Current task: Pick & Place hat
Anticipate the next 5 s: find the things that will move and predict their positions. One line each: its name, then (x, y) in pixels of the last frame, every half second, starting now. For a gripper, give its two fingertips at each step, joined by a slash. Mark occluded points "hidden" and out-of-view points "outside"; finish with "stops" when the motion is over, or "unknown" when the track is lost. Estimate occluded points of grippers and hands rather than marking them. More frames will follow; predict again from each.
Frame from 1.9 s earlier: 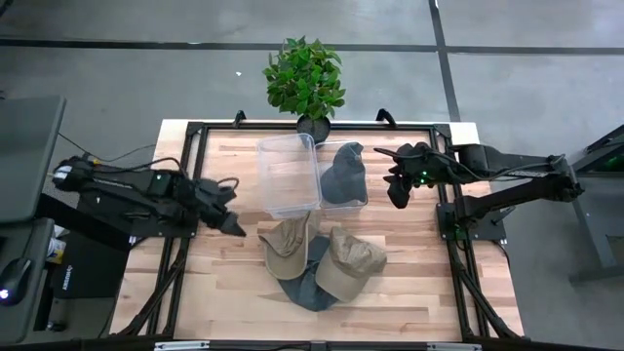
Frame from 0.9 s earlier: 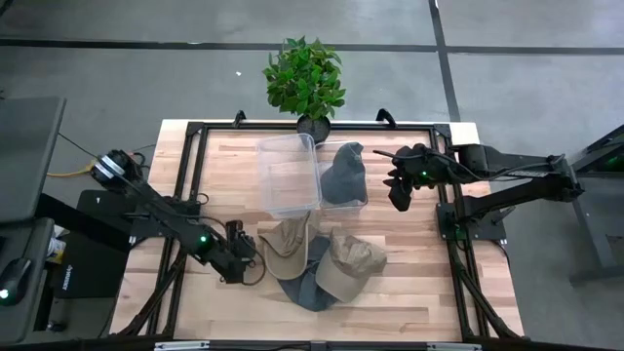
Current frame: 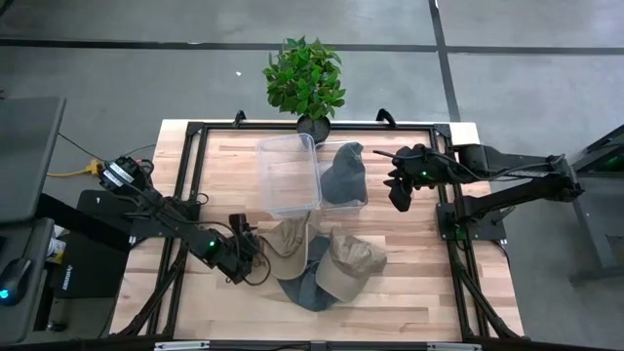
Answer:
tan baseball cap with light trim: (289, 246) (289, 246) (289, 246) (291, 244) (294, 239) (297, 234) (300, 232) (307, 231) (313, 238) (301, 214) (288, 185)
robot's left gripper: (257, 231)/(259, 246) (267, 232)/(267, 247) (274, 237)/(271, 252) (276, 243)/(273, 257) (275, 250)/(275, 251) (278, 251)/(278, 251) (280, 250)/(280, 250) (288, 251)/(288, 251) (286, 257)/(286, 257) (281, 237)/(281, 237) (276, 209)/(276, 209)
robot's right gripper: (384, 183)/(388, 176) (384, 184)/(388, 177) (384, 184)/(388, 177) (384, 184)/(388, 177) (384, 184)/(388, 177) (384, 183)/(388, 176) (384, 183)/(388, 177) (384, 185)/(388, 178) (380, 188)/(383, 180) (372, 190)/(373, 182) (371, 187)/(373, 179)

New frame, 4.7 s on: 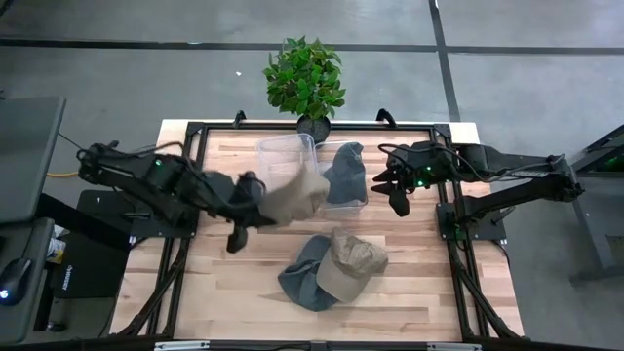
tan baseball cap with light trim: (294, 196) (284, 178) (282, 170) (281, 162) (282, 157) (289, 159) (292, 160) (294, 162) (294, 165) stops
robot's left gripper: (276, 220)/(276, 220) (273, 205)/(273, 205) (273, 190)/(273, 190) (279, 188)/(279, 188) (282, 181)/(282, 181) (287, 181)/(287, 181) (285, 184)/(285, 184) (283, 186)/(284, 187) (282, 190)/(283, 192) (280, 184)/(286, 193) (277, 181)/(283, 192)

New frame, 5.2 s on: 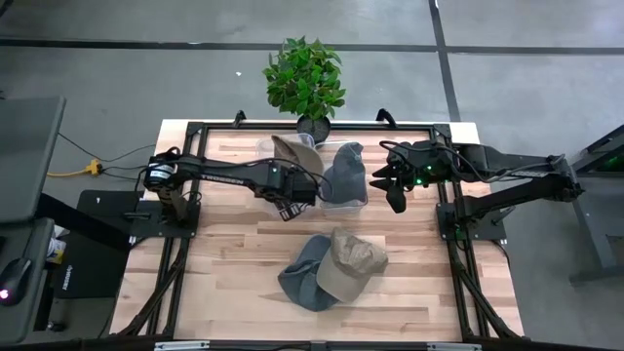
tan baseball cap with light trim: (297, 166) (292, 170) (291, 173) (291, 176) (291, 179) stops
robot's left gripper: (278, 182)/(284, 193) (285, 175)/(293, 191) (273, 177)/(283, 193) (271, 176)/(282, 191) (281, 173)/(299, 177) (276, 147)/(294, 145) (280, 156)/(298, 154) (280, 163)/(297, 161) (283, 159)/(300, 156) (283, 161)/(299, 159) (291, 166)/(303, 165)
robot's right gripper: (369, 184)/(372, 176) (370, 184)/(372, 177) (370, 187)/(372, 180) (381, 190)/(383, 183) (383, 185)/(385, 178) (381, 184)/(384, 177) stops

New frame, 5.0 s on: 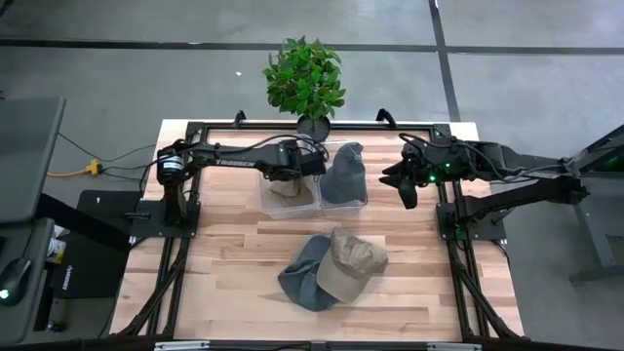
robot's left gripper: (291, 166)/(303, 165) (294, 164)/(295, 164) (292, 165)/(292, 165) (291, 169)/(294, 169) (283, 164)/(299, 169) (284, 161)/(301, 168) (294, 185)/(311, 194) (308, 203)/(324, 212) (314, 229)/(329, 240) (315, 241)/(329, 252) (317, 242)/(330, 253)
robot's right gripper: (379, 180)/(382, 174) (379, 180)/(382, 173) (379, 180)/(382, 173) (379, 180)/(382, 173) (379, 181)/(382, 174) (382, 185)/(384, 178) (383, 187)/(385, 180) (383, 190)/(385, 184) (390, 199)/(394, 194) (399, 216)/(405, 212) (393, 240)/(398, 237)

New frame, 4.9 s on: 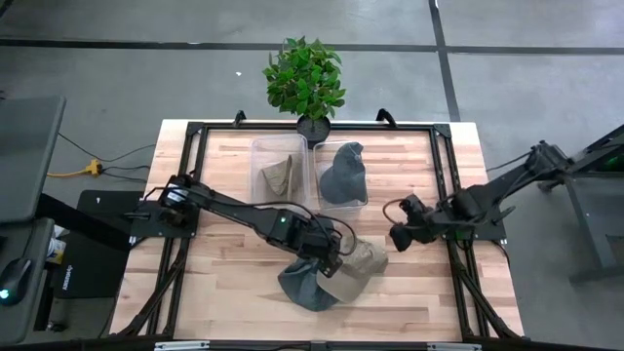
tan baseball cap: (350, 264) (350, 264) (350, 264) (350, 264) (349, 264) (347, 265) (347, 265) (344, 266) (341, 267) stops
robot's left gripper: (317, 245)/(330, 256) (304, 236)/(317, 248) (294, 237)/(306, 249) (289, 227)/(302, 240) stops
robot's right gripper: (390, 236)/(396, 233) (393, 253)/(401, 248) (384, 254)/(390, 250) (382, 254)/(389, 251) (372, 258)/(378, 256) (368, 259)/(374, 256) (365, 253)/(371, 250) (361, 263)/(367, 259) (348, 260)/(353, 256) (350, 259)/(351, 258) (349, 261)/(349, 261)

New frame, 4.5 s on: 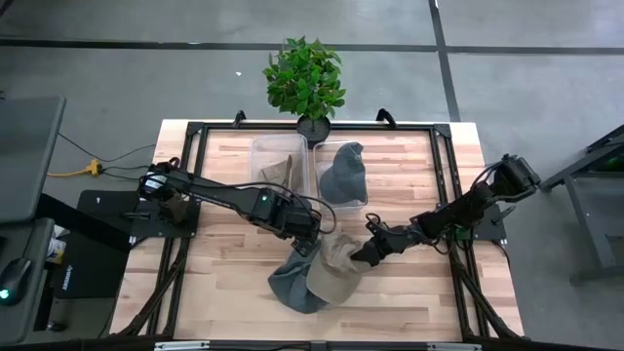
tan baseball cap: (337, 268) (338, 268) (345, 264) (357, 246) (366, 228) (369, 225) (364, 233) (360, 241) (359, 257) (362, 276) (364, 283)
robot's left gripper: (291, 225)/(304, 237) (291, 225)/(303, 238) (290, 226)/(303, 238) (290, 226)/(303, 238) (290, 227)/(303, 239) (293, 229)/(306, 241) (304, 232)/(318, 243) (304, 220)/(315, 232) (308, 229)/(314, 244) (327, 228)/(330, 243) (340, 225)/(342, 240)
robot's right gripper: (350, 259)/(351, 258) (349, 261)/(349, 261) (353, 257)/(353, 257) (365, 239)/(365, 239) (373, 222)/(373, 222) (379, 208)/(379, 208) (369, 214)/(369, 214) (362, 234)/(362, 234) (368, 263)/(368, 263) (373, 274)/(373, 274) (377, 278)/(377, 278)

